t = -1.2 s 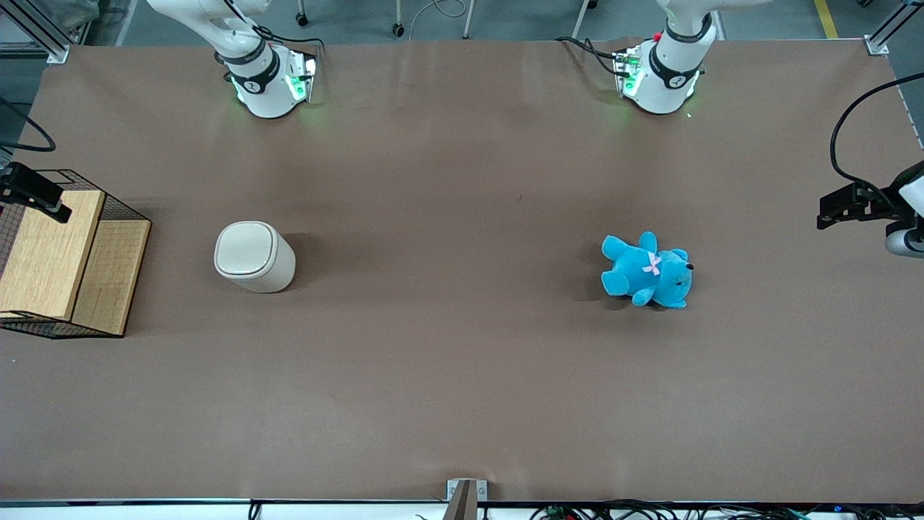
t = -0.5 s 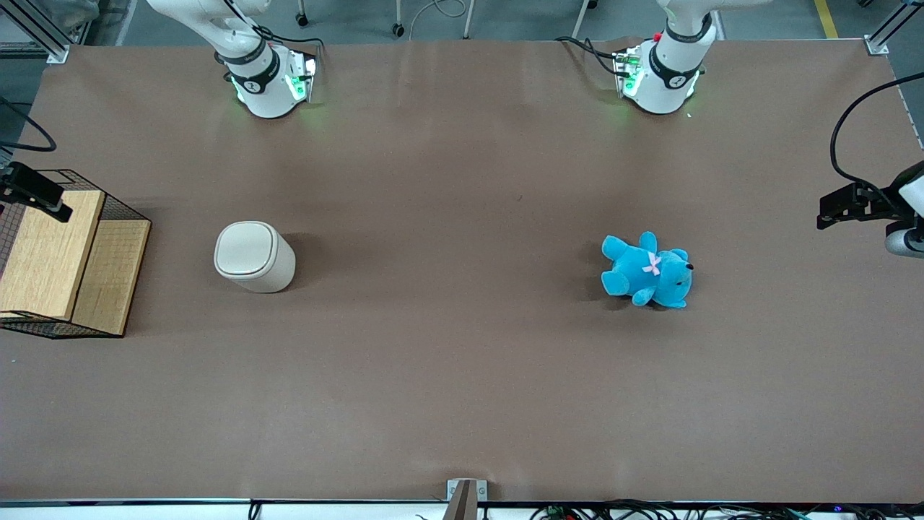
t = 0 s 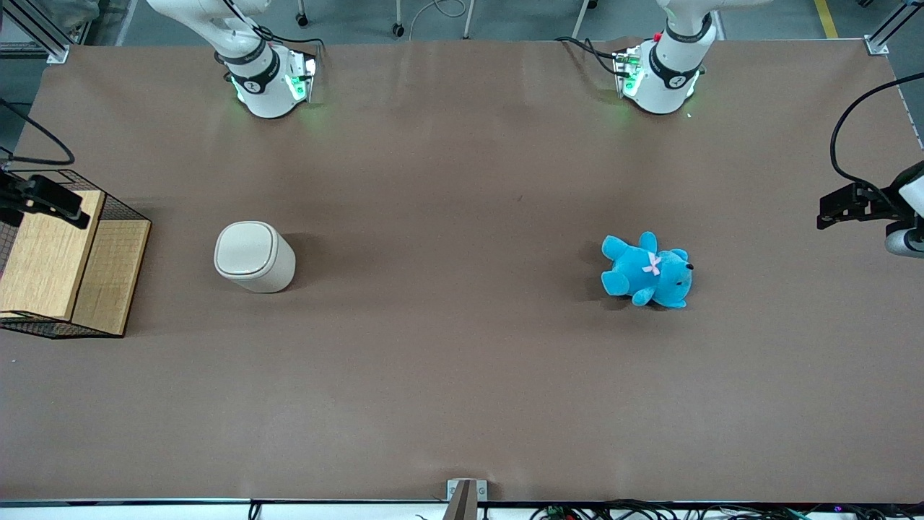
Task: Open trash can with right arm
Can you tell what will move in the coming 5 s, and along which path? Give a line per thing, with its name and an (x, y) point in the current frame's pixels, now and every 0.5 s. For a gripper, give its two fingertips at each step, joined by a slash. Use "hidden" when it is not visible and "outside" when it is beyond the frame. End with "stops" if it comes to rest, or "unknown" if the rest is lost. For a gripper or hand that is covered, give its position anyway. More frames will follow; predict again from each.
gripper: (26, 223)/(87, 225) (98, 252)/(152, 251) (175, 263)/(218, 259) (228, 252)/(237, 251) (243, 251)/(249, 251) (252, 251)/(253, 251) (257, 250)/(258, 250) (258, 251)/(259, 251) (251, 249)/(256, 249) (207, 254)/(238, 250) (135, 258)/(188, 254)

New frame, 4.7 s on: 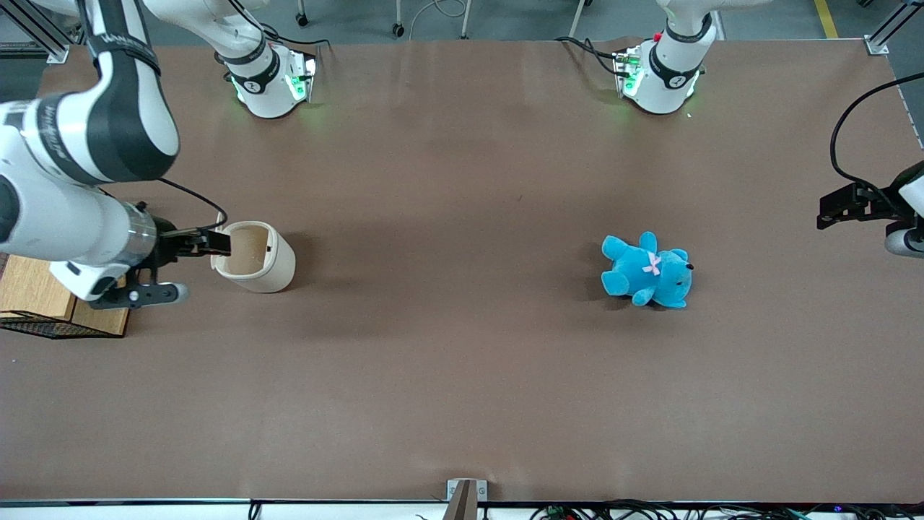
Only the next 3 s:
gripper: (178, 256)/(226, 250) (81, 244)/(136, 245) (5, 227)/(67, 231) (9, 229)/(74, 232) (25, 224)/(87, 226) (27, 218)/(89, 221) (30, 219)/(92, 220)

